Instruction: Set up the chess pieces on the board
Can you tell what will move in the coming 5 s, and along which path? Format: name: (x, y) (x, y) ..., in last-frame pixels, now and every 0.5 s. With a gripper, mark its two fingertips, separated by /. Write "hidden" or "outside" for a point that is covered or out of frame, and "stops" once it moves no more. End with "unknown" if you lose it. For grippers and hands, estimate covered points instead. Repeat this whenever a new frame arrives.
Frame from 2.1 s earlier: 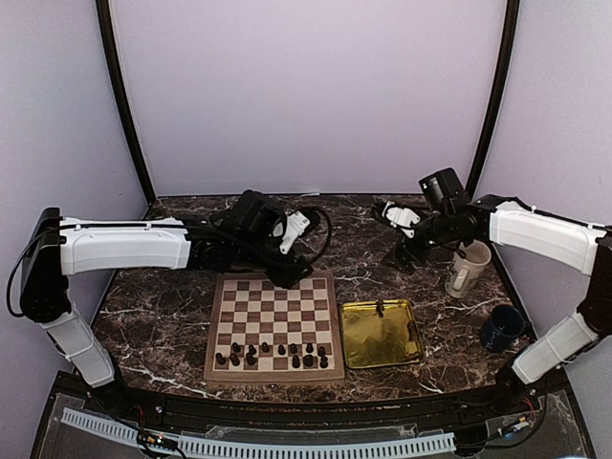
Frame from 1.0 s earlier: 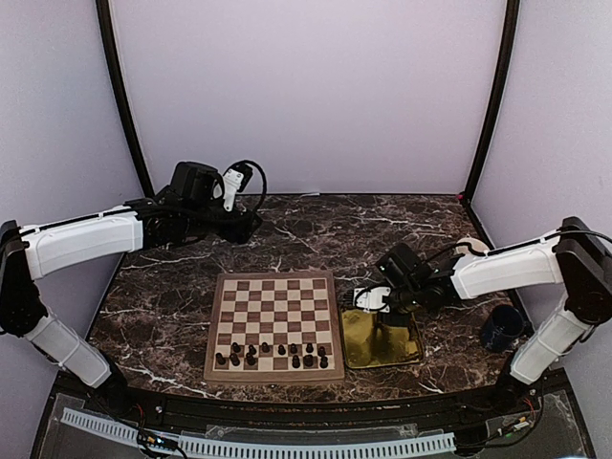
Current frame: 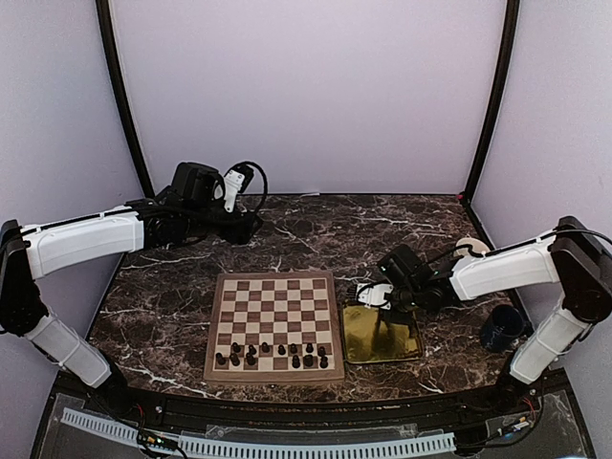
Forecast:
dark chess pawn: hidden (382, 306) (382, 306) (382, 306) (382, 306) (382, 306) (383, 306) (387, 305) (377, 308) (354, 315) (345, 322)
robot's left gripper: (239, 212)/(261, 223) (240, 214)/(262, 225) (242, 217)/(264, 228) (242, 219)/(264, 230) (242, 222)/(264, 233) (242, 223)/(264, 234) (242, 223)/(264, 234) (242, 223)/(264, 234) (265, 232)/(281, 245) (305, 284)/(307, 313) (341, 300)/(337, 326)
robot's right gripper: (383, 306)/(384, 299) (384, 296)/(385, 293) (373, 295)/(376, 289) (374, 289)/(379, 286) (378, 297)/(384, 295) (377, 303)/(386, 299) (379, 305)/(386, 303) (387, 304)/(390, 303) (378, 306)/(380, 305) (349, 320)/(350, 319) (344, 324)/(344, 324)

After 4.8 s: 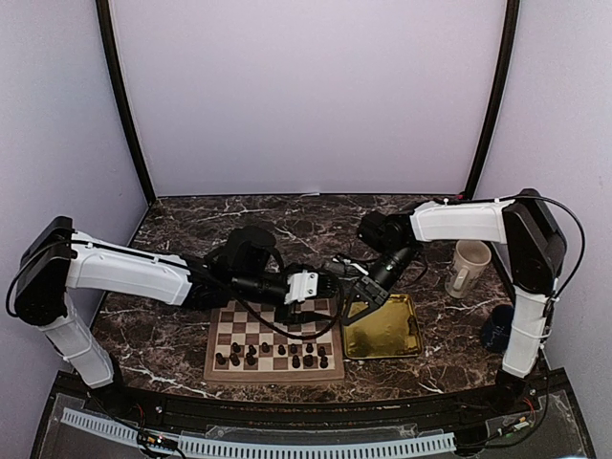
dark chess pawn: (345, 322) hidden hidden hidden hidden (337, 245) (340, 242) (337, 238) (332, 235) (308, 260) (286, 302)
robot's left gripper: (333, 289)/(331, 319) (343, 308)/(339, 328) (341, 311)/(338, 322) (340, 305)/(339, 313) (327, 264)/(331, 271) (331, 247)/(336, 252) (333, 246)/(338, 251) (333, 241)/(338, 246) (329, 239)/(341, 251) (241, 197)/(265, 209) (207, 207)/(231, 216)
robot's right gripper: (344, 323)/(344, 322) (344, 324)/(344, 324) (344, 325)/(345, 324) (348, 317)/(349, 316) (355, 249)/(357, 244) (336, 235)/(338, 233) (336, 236)/(337, 236) (335, 241)/(335, 240) (336, 238)/(336, 237) (309, 254)/(311, 251) (286, 317)/(287, 314)

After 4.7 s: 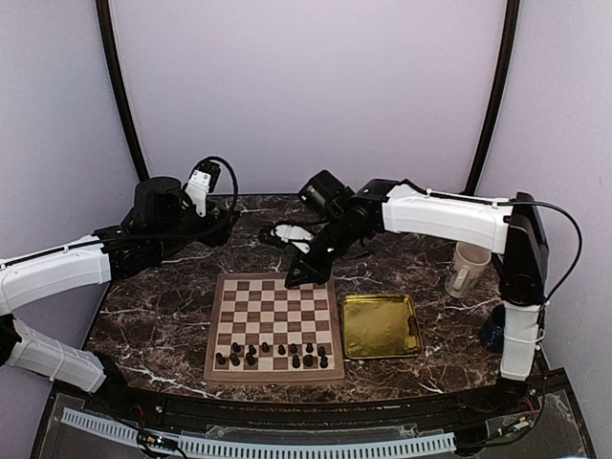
dark chess pawn: (287, 286) (285, 317) (284, 325) (284, 325) (284, 325) (283, 325) (274, 325) (265, 325) (236, 338) (222, 339) (222, 349)
robot's left gripper: (215, 204)/(239, 213) (203, 206)/(226, 213) (219, 223)/(238, 232) (265, 250)/(275, 257) (279, 284)/(290, 296) (282, 308)/(291, 320) (283, 318)/(287, 325) (278, 320)/(280, 323) (235, 332)/(237, 335) (219, 336)/(222, 339) (220, 343)/(223, 346)
robot's right gripper: (289, 284)/(290, 281) (285, 326)/(286, 320) (303, 310)/(305, 299) (381, 258)/(386, 251) (391, 249)/(396, 242) (389, 251)/(395, 244) (388, 255)/(394, 247) (388, 256)/(393, 248) (387, 258)/(392, 251) (386, 260)/(392, 252) (385, 263)/(391, 256)

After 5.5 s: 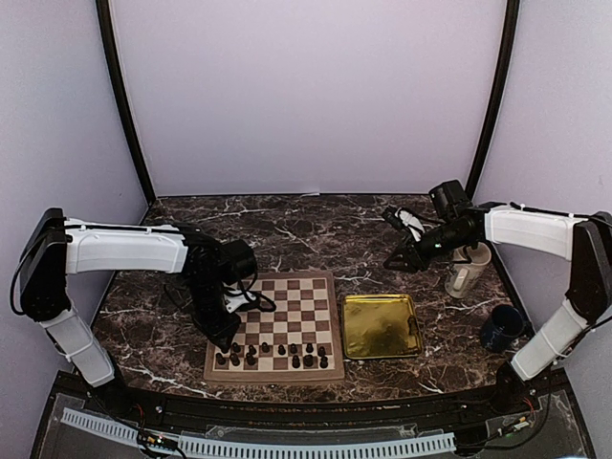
tall dark chess piece: (412, 351) (412, 351) (412, 351) (412, 351) (412, 351) (412, 351) (410, 350) (406, 346) (400, 342) (383, 327) (359, 308)
robot's left gripper: (219, 342)/(227, 349) (225, 318)/(234, 327) (281, 272)/(290, 280) (306, 271)/(314, 279) (307, 271)/(315, 278) (306, 272)/(313, 279) (305, 274)/(312, 281) (304, 276)/(312, 283) (304, 278)/(312, 286) (294, 294)/(301, 303) (298, 296)/(301, 313)
robot's right gripper: (385, 265)/(391, 258) (389, 263)/(393, 254) (412, 312)/(413, 303) (412, 340)/(411, 331) (411, 348)/(410, 338) (409, 345)/(408, 336) (408, 352)/(406, 341) (409, 352)/(409, 341) (404, 343)/(404, 336) (389, 332)/(389, 326) (366, 314)/(366, 309)

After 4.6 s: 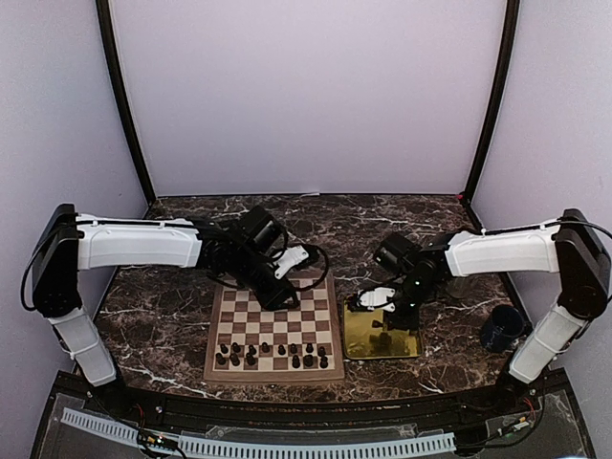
tall dark chess piece: (381, 325) (356, 305) hidden hidden hidden hidden hidden (342, 245) (342, 242) (342, 239) (339, 237)
robot's left gripper: (290, 296)/(297, 306) (303, 295)/(305, 312) (343, 305)/(340, 325) (348, 302)/(345, 319) (347, 303)/(344, 313) (345, 297)/(344, 306) (328, 258)/(332, 265) (334, 244)/(340, 249) (335, 244)/(340, 249) (334, 243)/(340, 247) (325, 238)/(340, 248)
robot's right gripper: (386, 330)/(386, 324) (363, 312)/(363, 307) (354, 315)/(354, 311) (355, 318)/(354, 314) (354, 319)/(354, 315) (362, 308)/(361, 301) (376, 244)/(377, 236) (352, 226)/(353, 221) (339, 234)/(339, 231) (335, 237)/(336, 235) (335, 238)/(335, 236)

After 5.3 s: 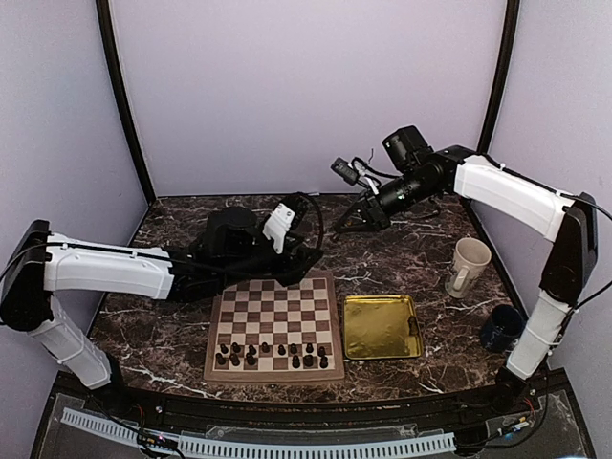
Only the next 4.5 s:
tall dark chess piece: (336, 235) (319, 247) (284, 304) (270, 350) (274, 356) (278, 360) stops
robot's left gripper: (302, 237)/(320, 252) (221, 183)/(244, 191) (197, 185)/(219, 189) (197, 185)/(219, 190) (199, 187)/(220, 192) (200, 187)/(221, 192) stops
robot's right gripper: (336, 229)/(337, 227) (320, 238)/(322, 234) (275, 306)/(276, 301) (269, 351)/(268, 345) (273, 357)/(272, 350) (276, 362)/(275, 356) (276, 363)/(275, 357) (273, 363)/(272, 356) (273, 364)/(272, 356) (279, 369)/(276, 357)

